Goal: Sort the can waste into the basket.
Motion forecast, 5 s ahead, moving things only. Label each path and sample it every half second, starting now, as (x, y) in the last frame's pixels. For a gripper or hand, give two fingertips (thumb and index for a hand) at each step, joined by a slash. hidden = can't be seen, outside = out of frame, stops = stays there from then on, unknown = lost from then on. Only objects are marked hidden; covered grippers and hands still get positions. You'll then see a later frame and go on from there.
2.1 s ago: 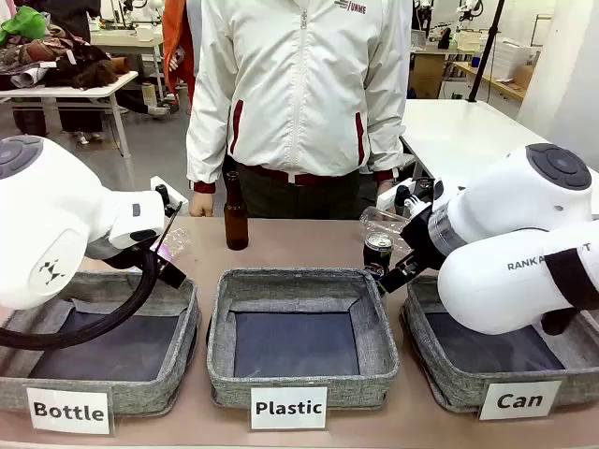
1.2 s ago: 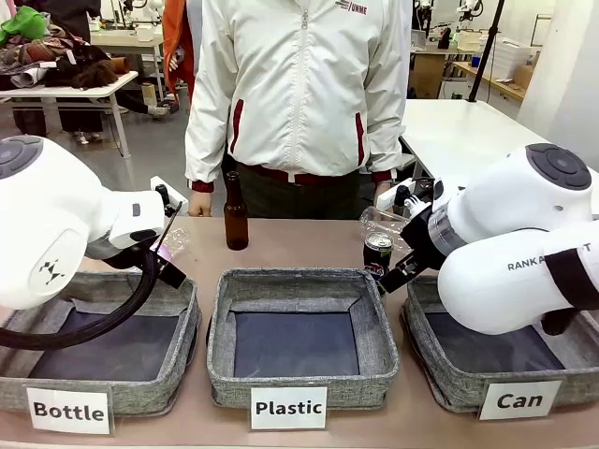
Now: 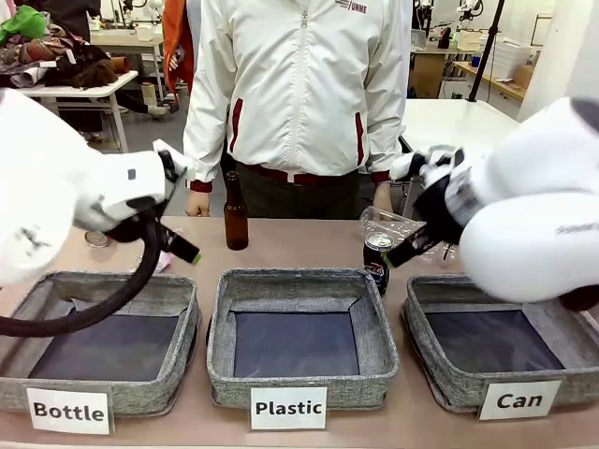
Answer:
small plastic bottle with pink label: (159, 254) (159, 254) (159, 254) (159, 254) (158, 246) (161, 206) (223, 138) (274, 141) (281, 218) (281, 296) (306, 345)
hand on the left: (205, 215)/(197, 219) (206, 215)/(197, 219) (205, 214)/(197, 217) (174, 206)/(157, 220) (183, 246)/(140, 246) (179, 210)/(145, 207) (227, 137)/(222, 145) (267, 125)/(275, 152) (291, 186)/(264, 218) (303, 224)/(271, 251) (320, 201)/(306, 224)
hand on the right: (374, 209)/(382, 218) (373, 210)/(380, 219) (373, 210)/(380, 219) (370, 209)/(377, 218) (365, 207)/(372, 217) (361, 210)/(368, 220) (360, 213)/(366, 222) (364, 214)/(370, 223) (372, 214)/(379, 222) (379, 214)/(386, 222) (385, 215)/(390, 223)
robot's left gripper: (195, 262)/(161, 240) (137, 209)/(104, 205) outside outside outside outside stops
robot's right gripper: (423, 242)/(389, 262) (501, 206)/(466, 200) outside outside outside (570, 232)/(551, 202) (467, 233)/(446, 233) (448, 237)/(434, 245) (449, 236)/(441, 249) (535, 231)/(527, 241) (485, 237)/(477, 252)

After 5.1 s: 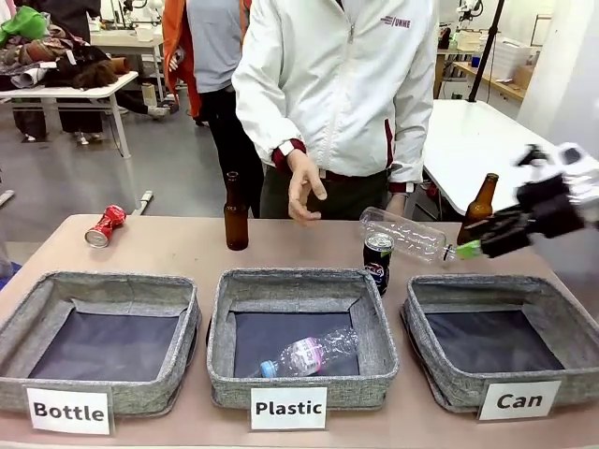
large clear plastic bottle: (407, 235) (407, 235) (407, 235) (407, 235) (407, 235) (406, 234) (405, 234) (405, 232) (387, 213) (361, 203) (336, 203)
black Pepsi can: (377, 264) (377, 264) (377, 264) (377, 264) (376, 264) (373, 263) (374, 265) (371, 262) (401, 248) (444, 253) (480, 274)
grey basket labelled Plastic: (301, 339) (301, 339) (301, 339) (301, 339) (301, 339) (301, 339) (301, 339) (301, 339) (298, 350) (296, 357) (296, 357)
hand on the left: (324, 196)/(314, 219) (269, 207)/(261, 216) (225, 216)/(216, 222) (221, 217)/(212, 223) (220, 219)/(211, 224) (228, 218)/(220, 224) (237, 214)/(229, 222) stops
hand on the right: (386, 215)/(391, 224) (367, 216)/(374, 224) (344, 218)/(352, 224) (343, 219)/(351, 225) (353, 214)/(363, 218) (375, 201)/(390, 200) (387, 197)/(407, 206) (381, 207)/(401, 222) (380, 193)/(402, 221) (367, 184)/(389, 224) (344, 183)/(368, 230)
robot's right gripper: (465, 234)/(456, 251) (426, 236)/(422, 259) (427, 239)/(423, 262) (412, 246)/(411, 269) (385, 250)/(386, 273) (374, 258)/(377, 278) (365, 263)/(374, 283) (364, 274)/(366, 278) (377, 253)/(386, 265) (486, 288)/(502, 310) (489, 298)/(505, 320)

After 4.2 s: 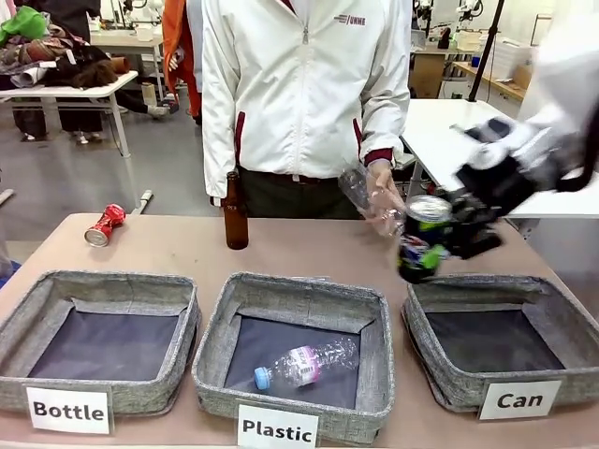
small plastic bottle with pink label: (307, 364) (307, 364) (307, 364) (308, 367) (330, 372) (339, 375) stops
large clear plastic bottle: (376, 202) (351, 203) (326, 204) (315, 264) (291, 343) (285, 360) stops
black Pepsi can: (423, 239) (459, 261) (494, 283) (532, 284) (542, 284) (540, 284) (519, 314) (504, 337) stops
hand on the left: (239, 212)/(230, 221) (237, 213)/(228, 221) (235, 214)/(226, 222) (233, 211)/(224, 219) (234, 212)/(225, 219) (230, 215)/(222, 222) (225, 218)/(216, 224) (220, 219)/(211, 224) (216, 219)/(208, 224) (219, 218)/(210, 224) (223, 217)/(215, 224)
hand on the right: (380, 185)/(402, 220) (358, 184)/(381, 226) (336, 182)/(359, 232) (334, 215)/(370, 264) (346, 211)/(372, 259) (362, 196)/(357, 230) (354, 209)/(355, 225) (344, 220)/(353, 226) stops
robot's right gripper: (417, 250)/(429, 265) (492, 298)/(505, 320) (490, 298)/(505, 320) (537, 286)/(544, 306) (561, 284)/(566, 303) (550, 281)/(558, 307) (542, 270)/(551, 303) (523, 264)/(526, 302) (578, 272)/(587, 287) outside outside

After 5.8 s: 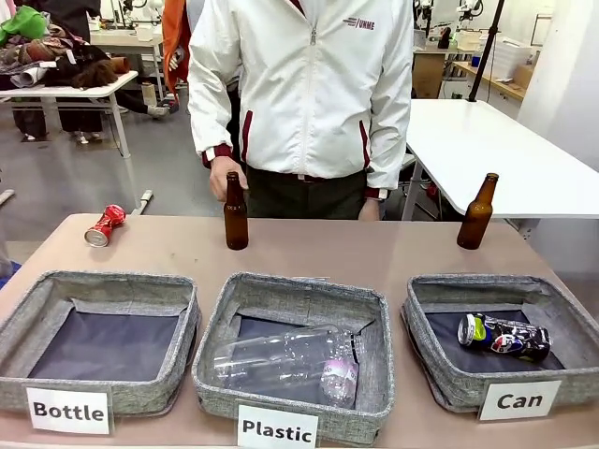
brown glass bottle: (236, 212) (245, 212) (227, 219) (190, 231) (151, 256) (144, 293) (137, 330) (138, 338) stops
hand on the left: (246, 188)/(225, 200) (260, 201)/(246, 223) (244, 210)/(227, 234) (207, 217)/(181, 238) (176, 231)/(141, 247) (183, 242)/(145, 251) (190, 252)/(149, 255) (214, 235)/(191, 239) (224, 220)/(215, 226) stops
hand on the right: (359, 221)/(368, 227) (361, 221)/(370, 227) (361, 221)/(370, 227) (361, 221)/(370, 227) (360, 221)/(369, 227) (358, 220)/(368, 226) (357, 219)/(366, 226) (348, 220)/(358, 226) (341, 220)/(351, 227) stops
robot's left gripper: outside outside outside (5, 170)/outside (43, 167)/(3, 174) outside outside outside (72, 175)/(34, 180) (104, 201)/(72, 203) (119, 221)/(88, 221)

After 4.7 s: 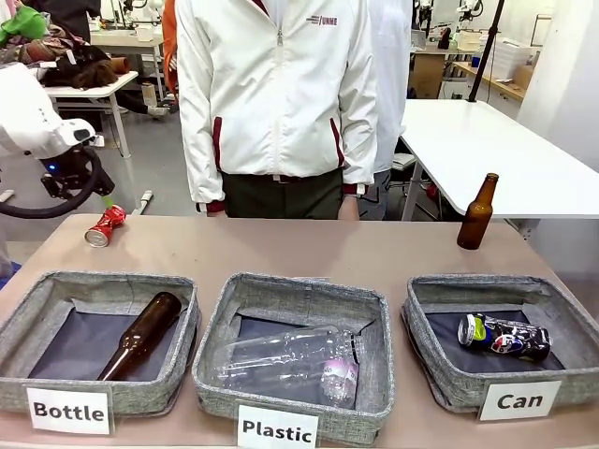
crushed red can: (105, 225) (105, 225) (103, 225) (98, 220) (75, 206) (38, 197) (21, 214) hidden hidden hidden hidden
brown glass bottle: (477, 213) (477, 213) (477, 213) (475, 214) (433, 204) (355, 188) (312, 185) (227, 245) (142, 305) (94, 341) (100, 342)
hand on the left: (226, 222)/(216, 227) (215, 220)/(206, 225) (227, 223)/(218, 228) (244, 220)/(235, 226) (262, 216)/(252, 223) (285, 199)/(275, 214) (312, 166)/(303, 198) (239, 227)/(216, 249) (166, 287)/(130, 300) (146, 301)/(108, 307) (204, 244)/(184, 249)
hand on the right: (338, 220)/(347, 226) (340, 221)/(349, 227) (411, 205)/(404, 219) (461, 206)/(462, 214) (440, 198)/(439, 207) (357, 180)/(344, 204) (338, 166)/(320, 213) (351, 184)/(342, 216) (364, 203)/(364, 218) (369, 215)/(376, 221) (364, 216)/(371, 222)
robot's left gripper: (110, 207)/(79, 208) (122, 227)/(90, 227) (109, 232)/(103, 232) (111, 232)/(100, 232) (96, 213)/(87, 213) (43, 219)/(35, 218) (39, 231)/(33, 228) (104, 218)/(100, 213) outside outside outside

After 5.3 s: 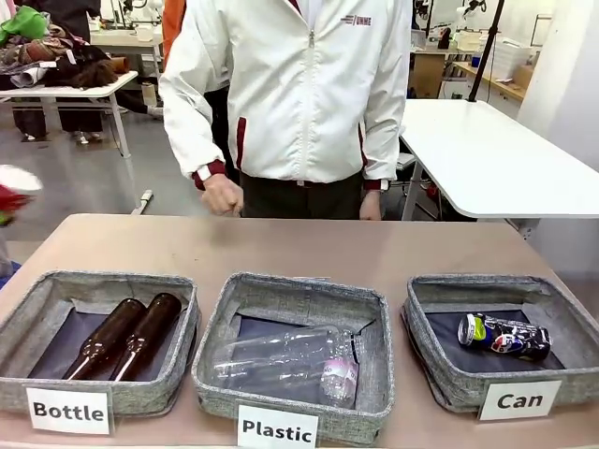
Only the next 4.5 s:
crushed red can: (5, 198) (255, 212) (438, 285) (500, 271) (513, 316) (527, 361) stops
hand on the left: (239, 210)/(230, 214) (230, 214)/(221, 219) (223, 214)/(214, 219) (220, 215)/(211, 221) (226, 215)/(216, 221) (231, 215)/(222, 221) (242, 217)/(233, 223) (249, 216)/(240, 223) stops
hand on the right: (360, 217)/(369, 224) (350, 218)/(358, 224) outside (345, 215)/(354, 222) (351, 216)/(359, 222) (356, 217)/(364, 223) (369, 218)/(378, 224) (379, 217)/(387, 224) stops
robot's left gripper: (22, 230)/(22, 222) (299, 220)/(296, 211) (455, 318)/(452, 306) (504, 285)/(500, 273) (506, 301)/(494, 267) (508, 296)/(493, 255) (485, 275)/(467, 235) (381, 236)/(357, 212) (190, 175)/(175, 190) (24, 160)/(43, 200)
robot's right gripper: outside outside outside outside outside outside outside outside (486, 190)/(488, 162) (490, 215)/(492, 179)

